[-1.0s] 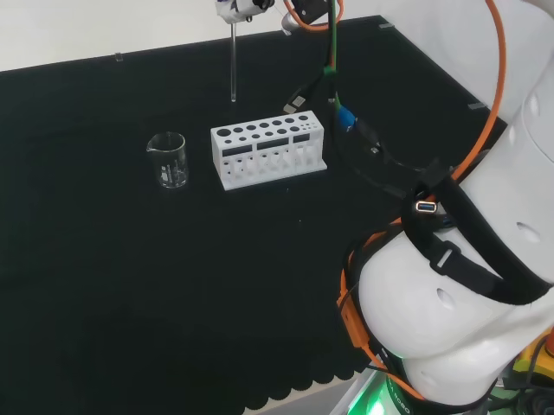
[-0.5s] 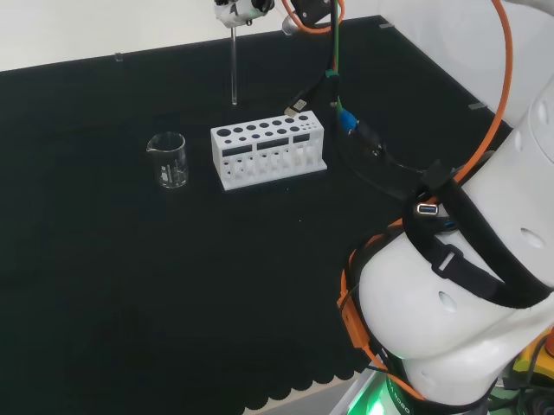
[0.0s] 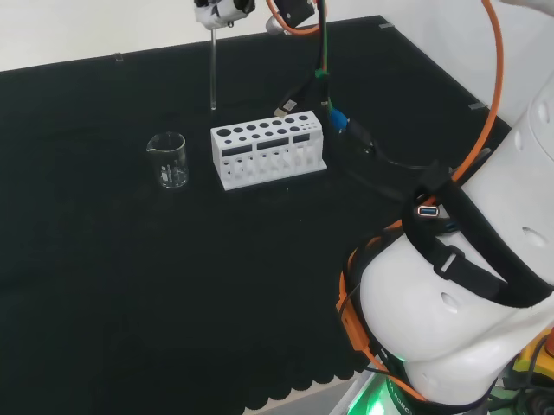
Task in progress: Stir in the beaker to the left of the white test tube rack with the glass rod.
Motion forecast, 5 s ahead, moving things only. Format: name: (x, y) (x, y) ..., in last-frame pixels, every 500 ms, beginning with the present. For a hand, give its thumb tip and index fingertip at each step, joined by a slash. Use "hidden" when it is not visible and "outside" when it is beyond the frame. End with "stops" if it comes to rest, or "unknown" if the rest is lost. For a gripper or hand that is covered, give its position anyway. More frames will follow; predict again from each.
glass rod: (213, 50) (183, 55) (164, 66) (159, 75) (160, 84) (164, 99) (167, 99) (166, 114) stops
robot hand: (216, 16)/(209, 22) (185, 21)/(178, 27) (166, 28)/(159, 35) (161, 36)/(154, 43) (162, 45)/(155, 52) (166, 58)/(158, 66) (169, 59)/(161, 67) (168, 73)/(160, 83) (165, 73)/(157, 83) (164, 75)/(156, 85) (166, 79)/(157, 89)

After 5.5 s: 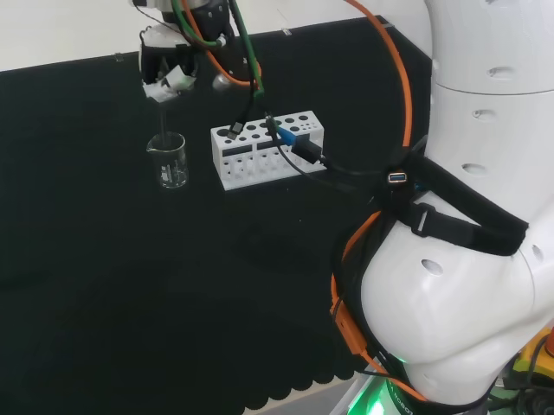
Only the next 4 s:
glass rod: (163, 117) (158, 111) (174, 105) (179, 114) (163, 116) (164, 109) (183, 109) (168, 116) (153, 117)
robot hand: (167, 83)/(158, 93) (162, 74)/(153, 84) (176, 70)/(168, 80) (184, 80)/(176, 90) (167, 82)/(158, 92) (168, 72)/(159, 82) (189, 73)/(181, 83) (171, 82)/(164, 92) (153, 81)/(145, 91)

